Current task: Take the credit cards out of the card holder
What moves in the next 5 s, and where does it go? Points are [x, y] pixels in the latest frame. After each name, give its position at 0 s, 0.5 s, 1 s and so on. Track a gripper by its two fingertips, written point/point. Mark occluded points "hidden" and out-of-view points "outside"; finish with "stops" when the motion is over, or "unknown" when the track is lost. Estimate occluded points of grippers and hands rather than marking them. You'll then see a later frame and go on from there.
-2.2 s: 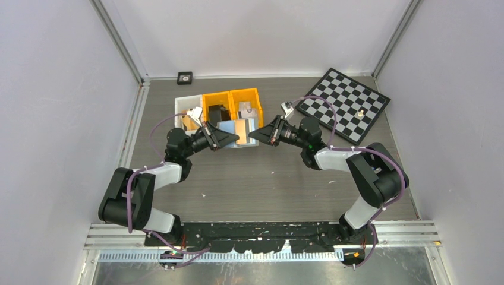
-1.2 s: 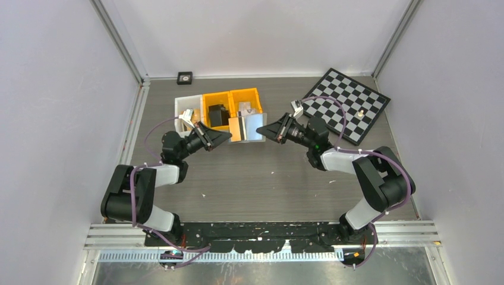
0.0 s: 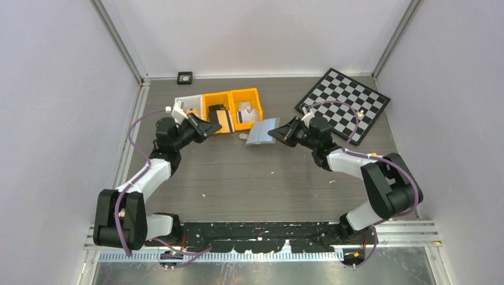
grey card holder with blue lining: [262, 131] [271, 130] [272, 131] [272, 131] [266, 129] [258, 126] [252, 128] [250, 131] [250, 129] [249, 129] [248, 134]
orange card with black stripe: [225, 121] [197, 105] [187, 105] [191, 116] stops
robot's left gripper: [220, 126]/[220, 125] [191, 108]/[191, 107] [185, 102]/[185, 102] [188, 110]/[189, 109] [193, 116]/[207, 109] [213, 142]/[229, 136] [227, 136]/[235, 131] [231, 140]/[237, 133] [233, 142]/[238, 136] [237, 135]/[237, 135] [244, 141]/[244, 141]
robot's right gripper: [269, 133]/[269, 133] [278, 132]/[278, 133] [278, 132]/[278, 133] [278, 133]/[278, 133] [276, 132]/[277, 132] [266, 129]/[266, 129] [260, 132]/[261, 132] [259, 133]/[260, 133] [260, 132]/[260, 132] [255, 132]/[255, 132] [250, 137]/[250, 137]

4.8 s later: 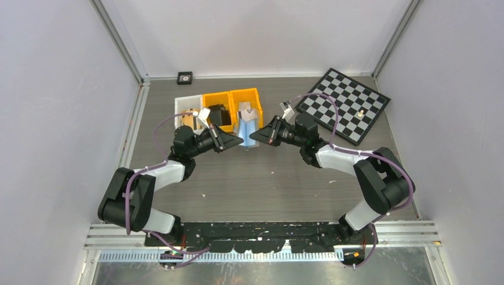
grey card holder with blue lining: [247, 132] [251, 139] [258, 147] [255, 152] stops
robot's left gripper: [243, 140]/[243, 140] [246, 145]/[246, 145] [254, 153]/[257, 152] [245, 158]/[254, 156] [233, 149]/[242, 147] [217, 142]/[235, 142] [195, 142]/[217, 144] [186, 146]/[209, 148] [181, 145]/[203, 147] [180, 146]/[203, 147] [176, 141]/[198, 142]
robot's right gripper: [250, 137]/[250, 137] [254, 140]/[256, 141] [264, 146]/[268, 147] [259, 149]/[264, 151] [248, 152]/[258, 154] [257, 140]/[273, 141] [300, 127]/[318, 131] [324, 131]/[342, 134] [334, 138]/[354, 144] [335, 134]/[355, 141] [336, 134]/[355, 141]

